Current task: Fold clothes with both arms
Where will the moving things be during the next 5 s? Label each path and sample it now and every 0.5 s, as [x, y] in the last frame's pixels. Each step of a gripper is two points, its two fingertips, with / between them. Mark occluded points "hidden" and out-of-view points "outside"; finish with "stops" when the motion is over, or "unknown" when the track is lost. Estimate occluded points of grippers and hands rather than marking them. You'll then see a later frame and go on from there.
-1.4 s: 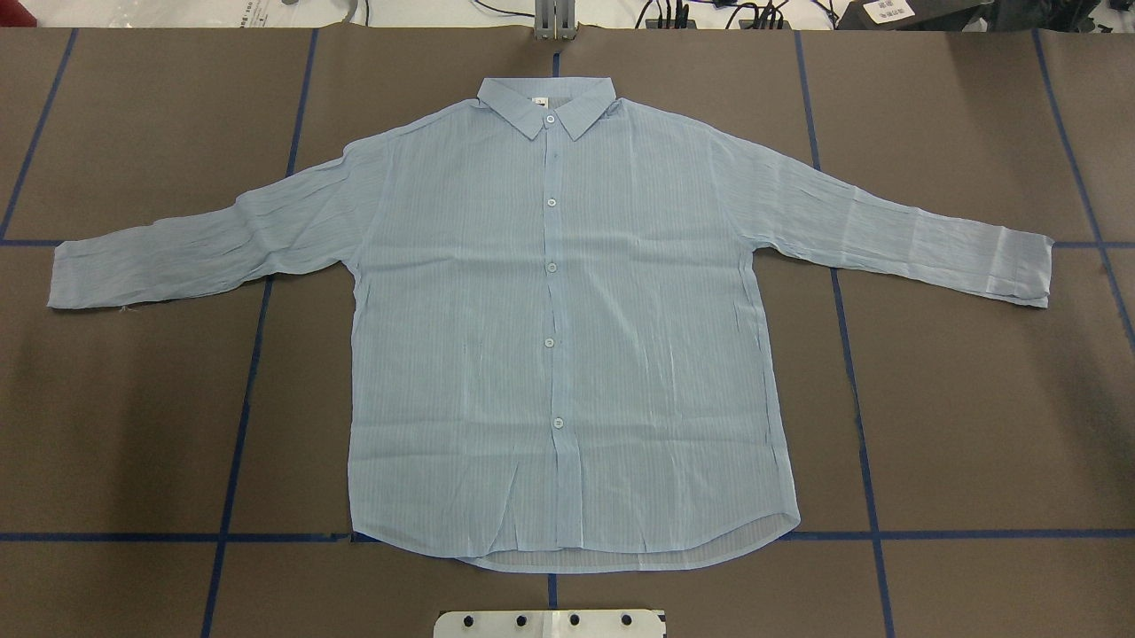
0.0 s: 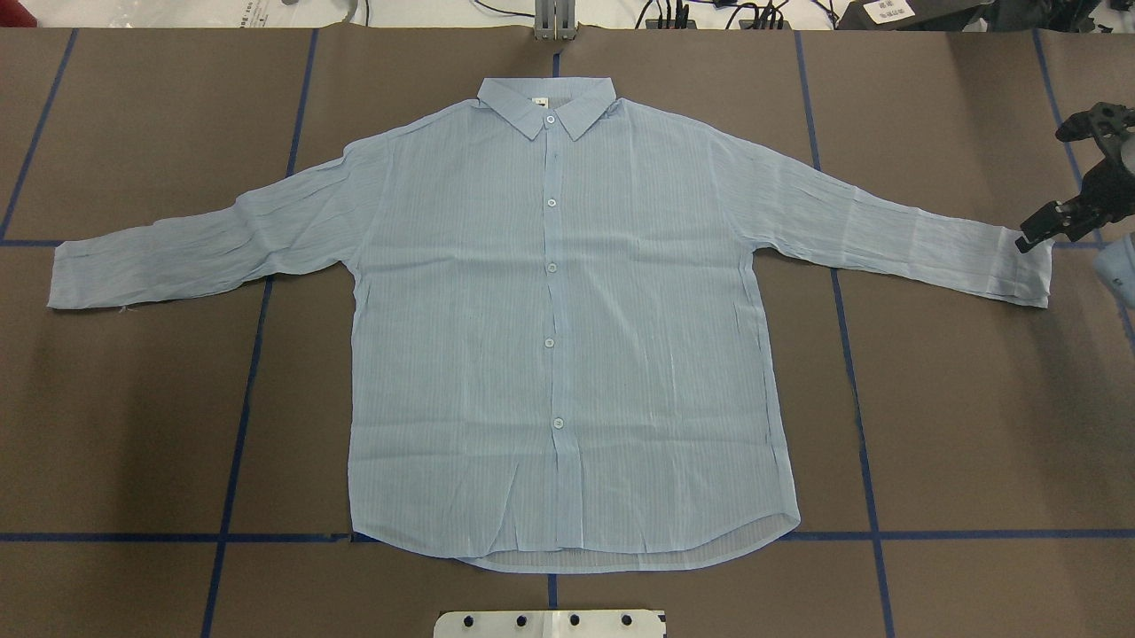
robot's right gripper: [1022, 247]/[1069, 236] [1021, 249]/[1053, 242] [1022, 243]/[1039, 239] [995, 216]/[995, 216] [990, 225]/[995, 224] [1009, 223]/[1053, 220] [1017, 230]/[1069, 227] [1022, 239]/[1060, 236] [1027, 243]/[1044, 242] [1026, 233]/[1027, 233] [1006, 220]/[1007, 220]

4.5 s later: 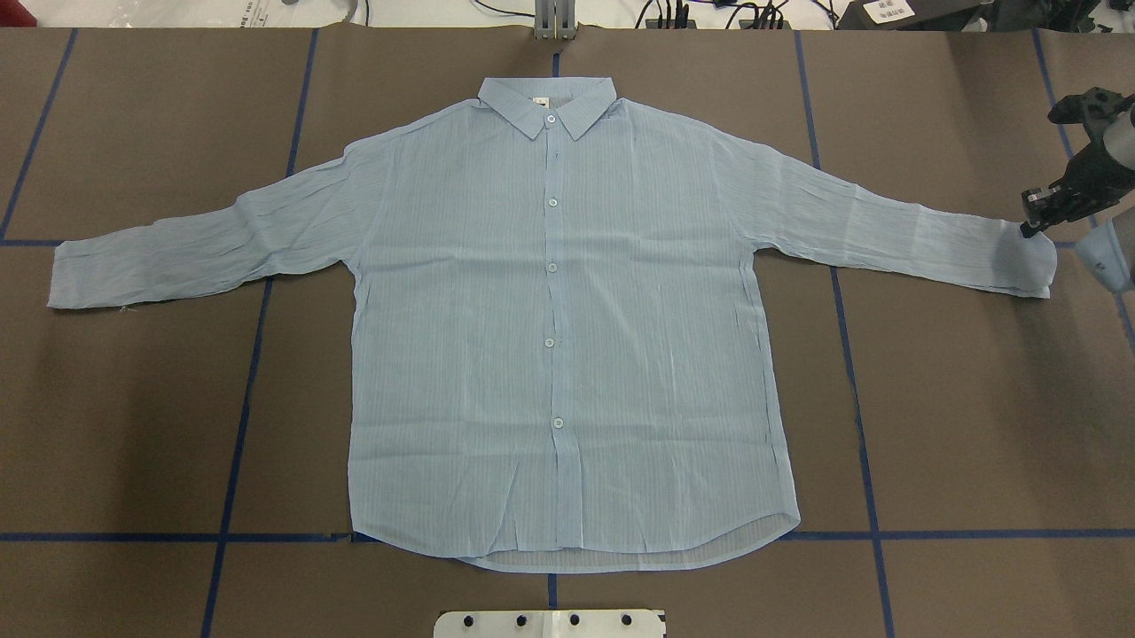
light blue button-up shirt: [560, 319] [559, 317] [547, 319] [537, 321] [528, 323] stops
robot's left gripper: outside outside outside outside outside outside outside outside/[53, 227] [31, 232]/[80, 241] [43, 236]/[90, 244] [49, 242]/[93, 250]
robot's right gripper: [1026, 233]/[1027, 233] [1008, 221]/[1009, 221] [890, 221]/[891, 222] [680, 205]/[681, 205] [538, 167]/[539, 167] [496, 184]/[499, 186] [478, 179]/[523, 203] [591, 185]/[648, 215] [681, 202]/[737, 230] [695, 208]/[751, 236] [697, 211]/[753, 239]

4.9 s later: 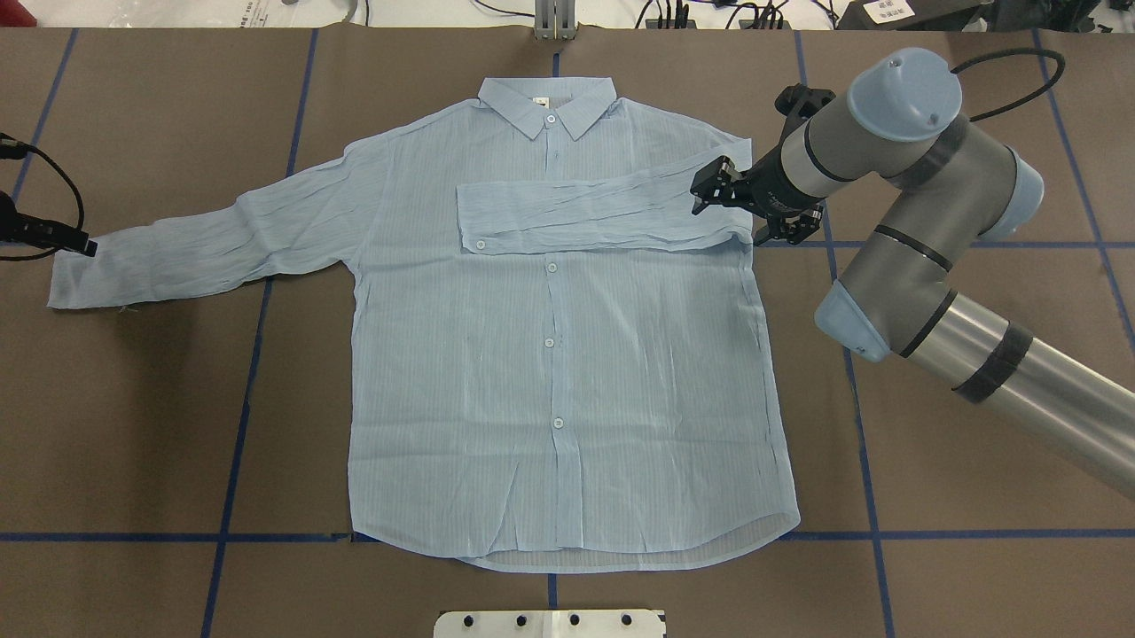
light blue button-up shirt: [523, 324] [523, 324] [523, 324] [528, 325] [552, 328] [566, 333] stops
robot's left gripper: [49, 242]/[94, 250] [55, 245]/[90, 251] [77, 245]/[81, 246] [128, 218]/[129, 218] [359, 213]/[360, 213] [560, 209]/[561, 209] [615, 212]/[616, 211] [615, 213]/[661, 183] [551, 236]/[612, 198] [500, 229]/[560, 196] [492, 220]/[551, 187]
robot's right gripper: [697, 210]/[753, 238] [698, 211]/[754, 239] [700, 212]/[756, 240] [705, 212]/[761, 240] [771, 211]/[828, 231] [826, 214]/[884, 229] [833, 217]/[891, 232] [822, 233]/[880, 249] [769, 331]/[828, 353] [747, 457]/[808, 488] [766, 495]/[821, 525]

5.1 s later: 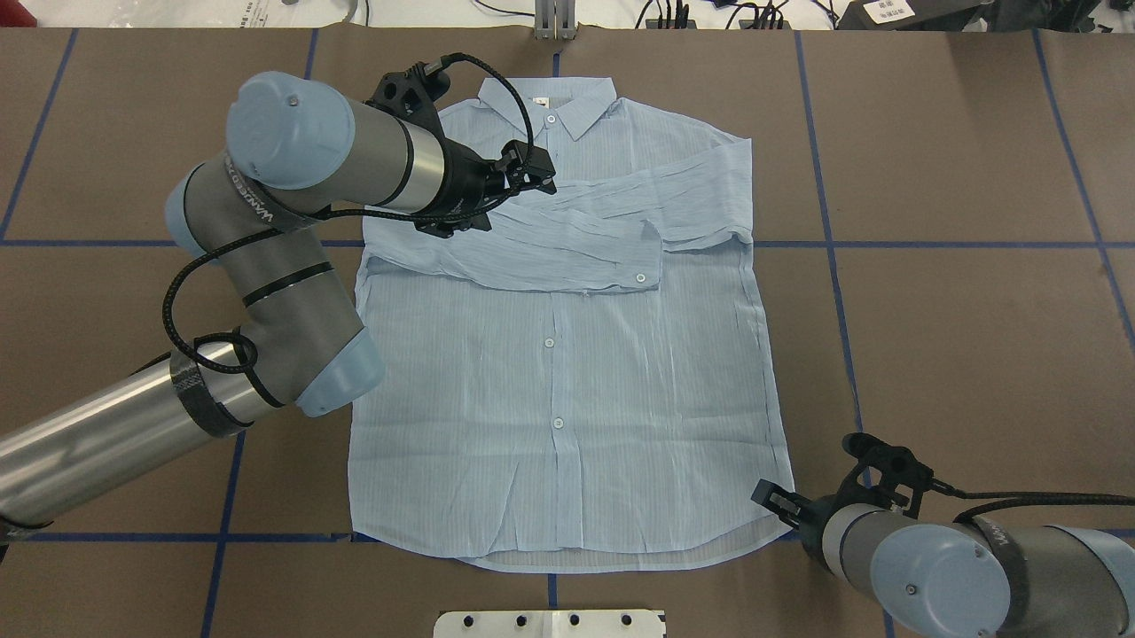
robot's left gripper: [491, 220]/[551, 187] [485, 220]/[544, 187] [477, 224]/[535, 191] [449, 271]/[508, 241] [381, 413]/[448, 389] [340, 502]/[407, 479] [338, 542]/[397, 520] [347, 541]/[389, 525] [349, 534]/[386, 521] [366, 522]/[366, 522] [371, 519]/[371, 519]
robot's right gripper: [767, 496]/[821, 526] [776, 502]/[810, 521] [787, 511]/[790, 512] [792, 512]/[792, 512] [786, 515]/[787, 515] [780, 516]/[780, 516] stops

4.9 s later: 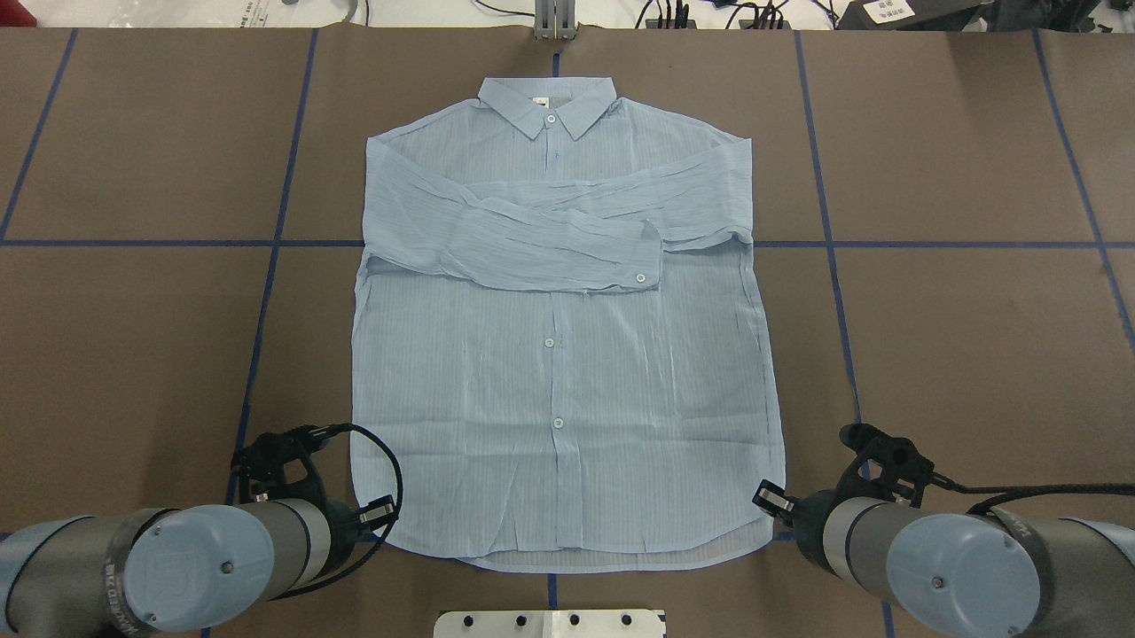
light blue button-up shirt: [566, 333] [568, 339] [570, 359] [574, 352] [576, 325] [568, 280] [566, 261] [564, 255] [562, 249] stops
robot's left gripper: [369, 519]/[370, 519] [371, 520]/[371, 520] [351, 526]/[352, 526] [353, 529]/[353, 529] [378, 398]/[378, 398] [344, 299]/[344, 299] [368, 220]/[369, 220] [373, 169]/[373, 169] [369, 151]/[369, 151] stops
robot's right gripper: [777, 509]/[777, 509] [798, 515]/[799, 515] [815, 540]/[815, 540] [838, 532]/[838, 532] [843, 409]/[843, 409] [819, 288]/[819, 288] [802, 215]/[802, 215] [770, 173]/[771, 173] [770, 158]/[770, 158] [759, 156]/[759, 156] [755, 161]/[755, 162]

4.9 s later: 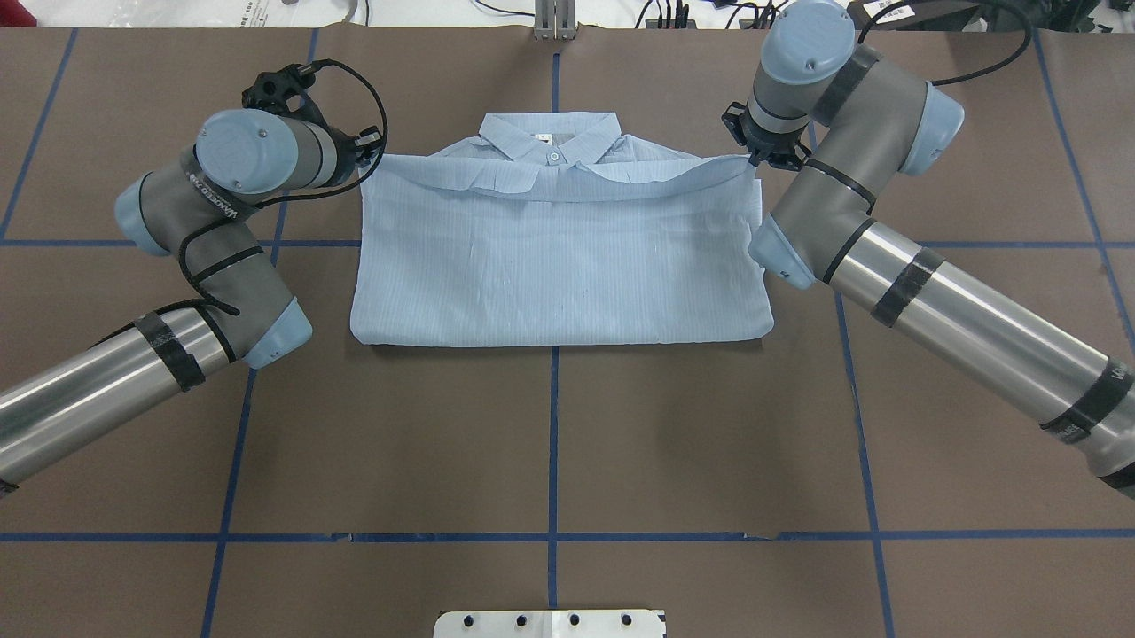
light blue button-up shirt: [560, 243] [560, 243] [560, 243] [560, 243] [560, 243] [560, 243] [562, 258] [601, 341] [630, 404] [649, 447] [649, 447]
robot's left gripper: [365, 158]/[365, 158] [362, 154]/[374, 148] [353, 142]/[391, 124] [351, 141]/[389, 123] [351, 141]/[388, 123] [351, 141]/[388, 123] [354, 141]/[391, 122] [361, 136]/[399, 117] [378, 174]/[415, 152] [386, 261]/[424, 236] [391, 353]/[432, 327]
robot's right gripper: [756, 161]/[756, 161] [746, 162]/[757, 169] [747, 205]/[796, 239] [736, 262]/[783, 300] [744, 287]/[772, 309] [758, 313]/[765, 318] [756, 366]/[756, 366] [745, 529]/[745, 529] outside outside [724, 461]/[791, 508]

